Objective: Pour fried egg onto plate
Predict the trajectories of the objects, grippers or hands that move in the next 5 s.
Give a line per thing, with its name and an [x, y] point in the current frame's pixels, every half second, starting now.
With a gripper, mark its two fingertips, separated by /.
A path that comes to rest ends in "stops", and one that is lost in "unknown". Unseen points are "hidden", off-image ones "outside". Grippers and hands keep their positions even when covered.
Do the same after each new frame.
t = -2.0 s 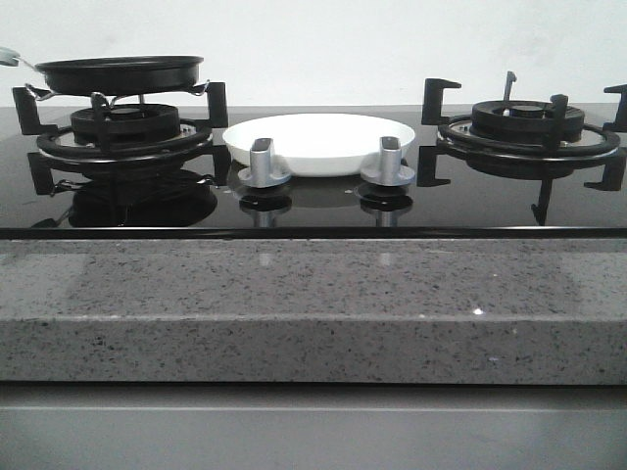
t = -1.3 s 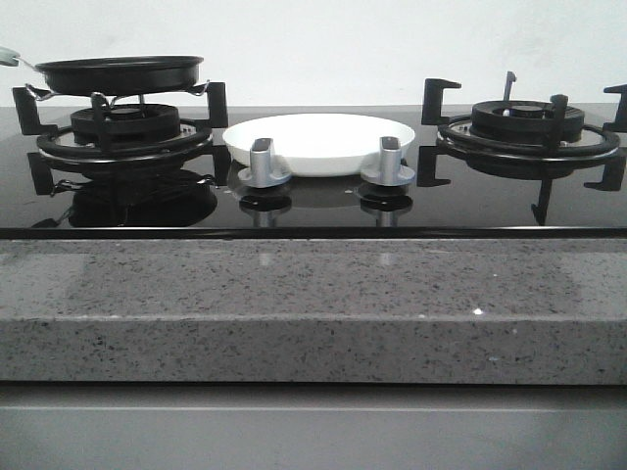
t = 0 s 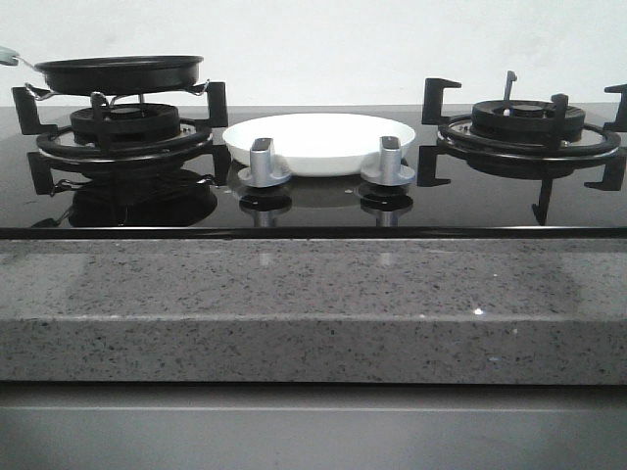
white plate: [319, 144] [319, 144] [319, 144] [319, 144] [319, 144] [319, 144] [319, 144] [319, 144] [322, 127] [326, 100] [329, 74]
robot's right gripper: outside outside outside outside outside [454, 19]/[488, 19] [402, 89]/[430, 91] [392, 118]/[415, 120] [398, 127]/[401, 127] [412, 73]/[414, 73] [417, 52]/[420, 53]

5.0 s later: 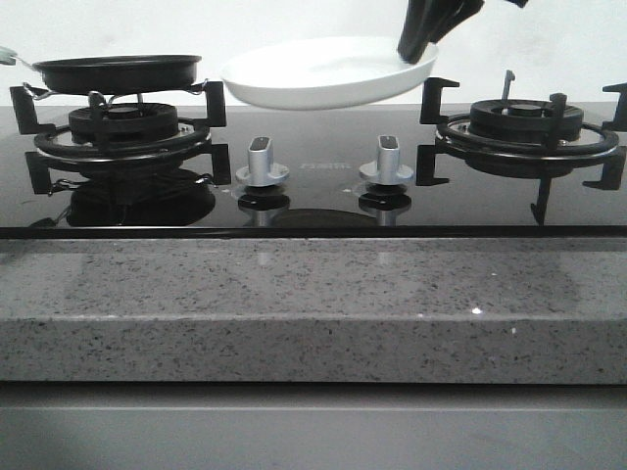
white plate: [329, 73] [335, 98] [337, 108] stops
black frying pan: [119, 74] [119, 74] [119, 74] [119, 74] [119, 74] [120, 73] [119, 72] [118, 62] [118, 52] hidden [250, 4]
fried egg: hidden hidden hidden hidden hidden hidden hidden hidden [123, 53] hidden [253, 12]
robot's right gripper: [417, 49]/[420, 49] [441, 77]/[444, 77] stops

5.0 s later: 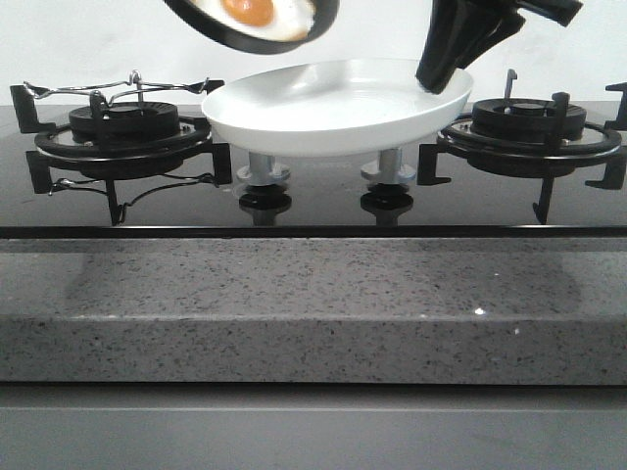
black frying pan: [250, 4] [284, 10] [290, 16] [288, 13] [263, 4] hidden [118, 0] [114, 52] [114, 70] stops
fried egg: [253, 12] [279, 22] [281, 28] [304, 77] [322, 114] stops

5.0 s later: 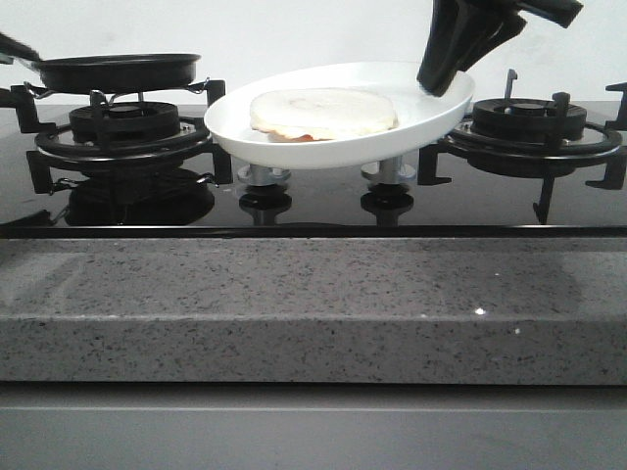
white plate: [339, 115] [339, 115] [339, 115] [339, 115] [339, 115] [339, 115] [338, 113] [326, 72] [331, 87] [338, 130] [336, 134]
fried egg: [323, 115] [323, 115] [323, 115] [323, 115] [323, 115] [323, 115] [322, 113] [310, 71] [316, 87] [323, 129] [322, 135]
robot's right gripper: [439, 79]/[442, 79] [439, 79]/[442, 79] [439, 79]/[442, 79] [439, 79]/[442, 79] [439, 79]/[442, 79] [439, 79]/[442, 79] [438, 77]/[441, 77] [435, 66]/[438, 66] [425, 34]/[427, 35] [421, 109]/[424, 110] [418, 107]/[425, 109]

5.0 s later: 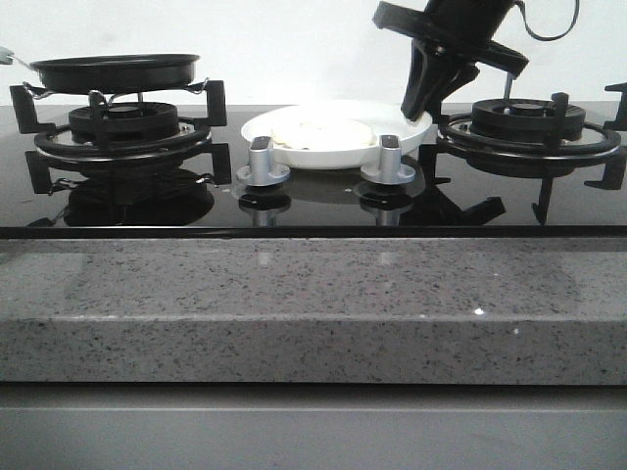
robot's right gripper: [418, 107]/[425, 109] [416, 87]/[431, 91] outside outside outside outside outside stops

